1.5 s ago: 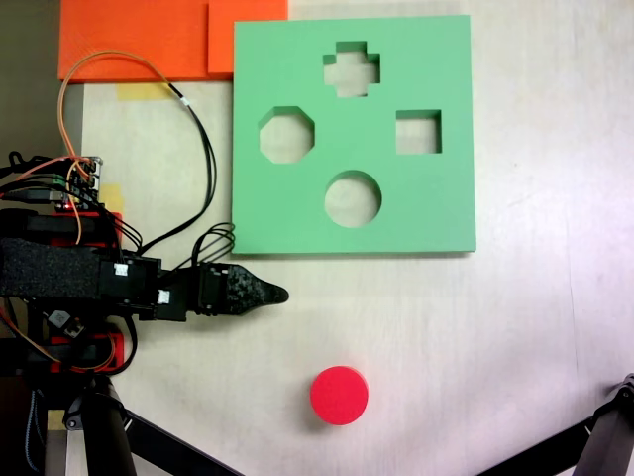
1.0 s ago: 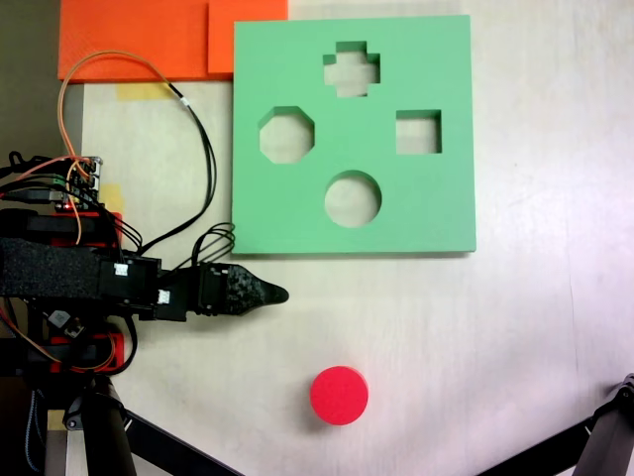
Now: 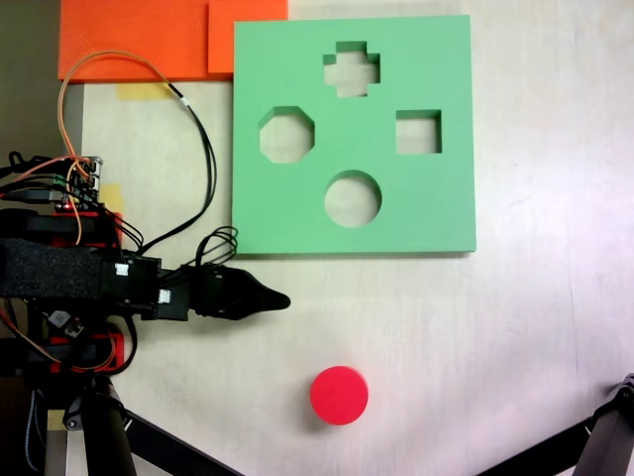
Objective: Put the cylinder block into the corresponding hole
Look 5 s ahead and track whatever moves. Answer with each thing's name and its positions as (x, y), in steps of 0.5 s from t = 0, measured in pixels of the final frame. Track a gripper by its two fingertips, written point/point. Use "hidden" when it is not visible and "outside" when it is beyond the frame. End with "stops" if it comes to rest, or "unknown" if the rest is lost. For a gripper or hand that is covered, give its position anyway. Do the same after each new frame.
red cylinder block: (339, 396) (339, 396) (339, 396) (339, 396) (376, 388) (393, 370) (404, 369) (416, 368) (416, 361) (386, 316) (351, 237)
gripper: (291, 297)/(256, 290) (294, 335)/(285, 299) (325, 373)/(310, 313) (355, 408)/(353, 345) (393, 404)/(394, 350) (405, 384)/(403, 342) (397, 386)/(392, 340) (434, 392)/(429, 341) (441, 380)/(435, 341) (407, 345)/(406, 307) (369, 228)/(351, 202)

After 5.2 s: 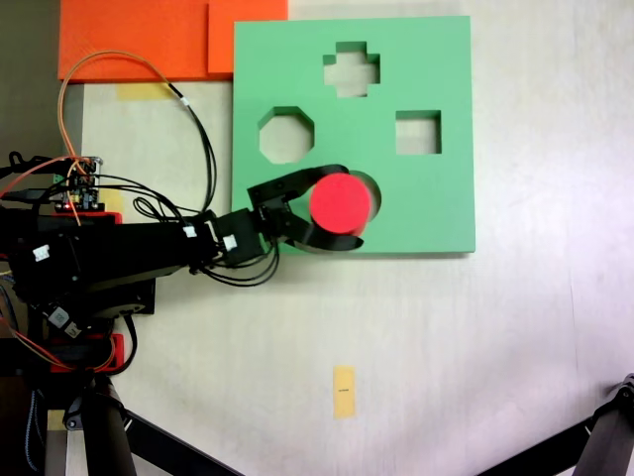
red cylinder block: (340, 204) (353, 194) (357, 191) (355, 193) stops
gripper: (368, 211)/(346, 188) (384, 202)/(355, 184) (387, 187)/(357, 170) (387, 195)/(351, 179) (366, 218)/(314, 191) (319, 217)/(303, 200) (317, 250)/(306, 258) (300, 275)/(274, 282) (279, 289)/(240, 290) stops

